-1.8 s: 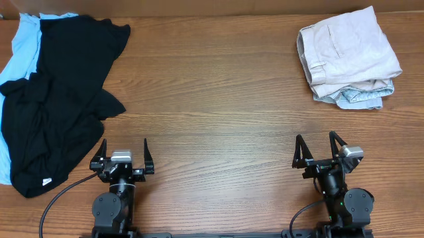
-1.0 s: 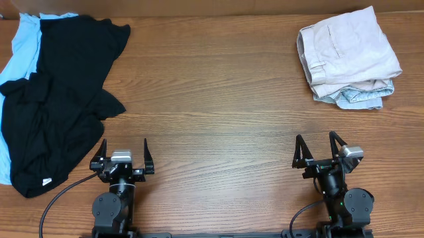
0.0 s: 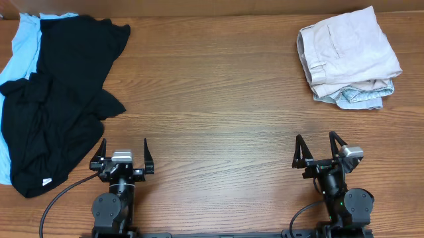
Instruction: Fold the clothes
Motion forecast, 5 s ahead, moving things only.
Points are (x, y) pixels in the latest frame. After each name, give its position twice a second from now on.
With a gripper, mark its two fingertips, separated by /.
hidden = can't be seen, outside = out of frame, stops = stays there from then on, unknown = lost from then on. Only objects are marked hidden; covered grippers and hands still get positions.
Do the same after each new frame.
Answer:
black shirt with white tag: (74, 85) (74, 85) (74, 85) (74, 85) (74, 85) (74, 85) (74, 85) (77, 83) (84, 80) (94, 73) (123, 55)
robot's left gripper: (107, 140)/(144, 139) (104, 136)/(142, 135) (100, 121)/(142, 124) (117, 77)/(156, 86) (121, 83)/(155, 83) (107, 109)/(134, 103) (104, 107)/(130, 102) (115, 106)/(122, 104) (129, 99)/(129, 99) (142, 31)/(142, 31) outside
robot's right gripper: (298, 136)/(330, 133) (297, 136)/(330, 127) (299, 137)/(333, 123) (283, 102)/(311, 92) (255, 87)/(267, 84) (227, 102)/(241, 99) (230, 100)/(243, 100) (231, 100)/(242, 100) (232, 100)/(242, 100) (232, 100)/(242, 99) (229, 98)/(239, 97)

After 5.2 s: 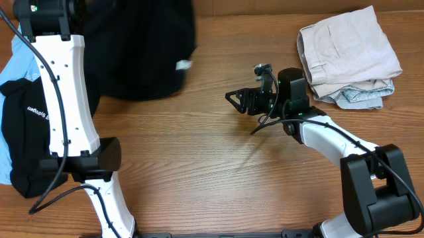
black shirt with white tag: (136, 48) (197, 45) (198, 54) (194, 54) (192, 55) (192, 57) (191, 58) (188, 62) (180, 65) (175, 65) (177, 68)
robot's right gripper: (226, 96)/(236, 95) (227, 91)/(237, 90) (227, 89)/(241, 88) (217, 90)/(230, 87) (217, 85)/(231, 82) (221, 76)/(224, 75) (215, 79)/(227, 76) (210, 83)/(222, 80) (204, 94)/(211, 90) (195, 98)/(197, 96) (205, 96)/(205, 96)

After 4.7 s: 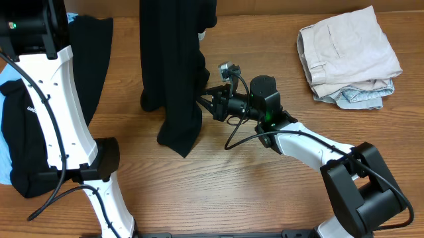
black shirt with white tag: (174, 65) (180, 70) (182, 75) (179, 80) (179, 84) (188, 75) (181, 70) (173, 76) (173, 76) (177, 73) (184, 72)
robot's right gripper: (195, 95)/(195, 95) (221, 101)/(221, 101) (231, 81)/(231, 81) (259, 56)/(259, 56) (275, 44)/(283, 42) (274, 51)/(288, 48) (252, 64)/(267, 62) (202, 96)/(216, 84) (201, 101)/(208, 84) (204, 98)/(216, 83) (199, 95)/(200, 94)

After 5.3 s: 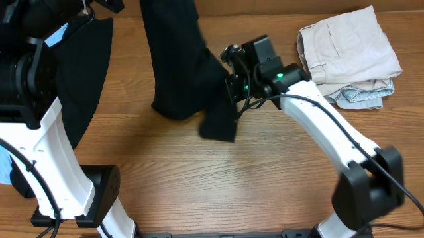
black shirt with white tag: (189, 71) (219, 69) (209, 93) (222, 82) (270, 75) (270, 89) (261, 99) (239, 107) (228, 111) stops
robot's left gripper: outside outside (83, 9)/(83, 9) outside (193, 4)/(193, 4) (178, 18)/(199, 21) (151, 23)/(181, 25) (118, 6)/(153, 7) (152, 16)/(185, 24) (164, 38)/(193, 44) (162, 37)/(192, 43)
robot's right gripper: (221, 88)/(221, 88) (268, 65)/(268, 65) (283, 87)/(283, 87) (274, 79)/(274, 79) (313, 68)/(313, 68) (294, 74)/(294, 74) (257, 84)/(258, 84) (200, 137)/(231, 125) (251, 91)/(284, 95) (242, 113)/(260, 120) (230, 117)/(247, 127)

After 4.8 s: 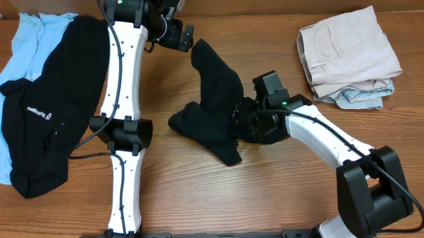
black shirt with white tag: (225, 112) (225, 112) (230, 110) (251, 97) (264, 93) (264, 93) (264, 93) (264, 93) (263, 91) (251, 98) (238, 106)
robot's left gripper: (162, 37)/(192, 43) (162, 37)/(192, 43) (162, 36)/(191, 42) (163, 33)/(192, 40) (198, 39)/(221, 54) (242, 65)/(259, 82) (259, 71)/(271, 89) (276, 88)/(279, 100) (261, 85)/(261, 85) (213, 19)/(213, 19) outside
robot's right gripper: (231, 115)/(248, 124) (228, 121)/(247, 133) (237, 112)/(242, 115) (280, 77)/(280, 77) (293, 69)/(293, 69) (297, 75)/(297, 75) (298, 75)/(298, 75) (298, 75)/(298, 75) (299, 75)/(299, 75) (299, 74)/(299, 74) (292, 69)/(292, 69)

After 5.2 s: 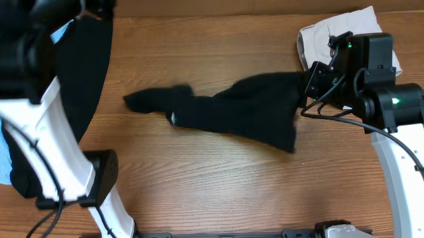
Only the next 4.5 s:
black shirt with white tag: (233, 108) (238, 110) (237, 111) (236, 111) (236, 112) (242, 112) (237, 105) (233, 102) (231, 101) (230, 97)
robot's left gripper: outside outside (164, 30)/(184, 41) (196, 90)/(207, 102) (197, 116)/(197, 116) (193, 90)/(193, 90) (183, 55)/(183, 55) (183, 50)/(183, 50) (186, 48)/(186, 48) (184, 45)/(184, 45)
robot's right gripper: (299, 80)/(299, 80) (302, 79)/(303, 79) (296, 80)/(297, 80) (296, 80)/(297, 80) (296, 79)/(298, 80) (297, 78)/(300, 78) (283, 99)/(298, 104) (244, 127)/(261, 125) (254, 129)/(269, 127) (271, 123)/(271, 123)

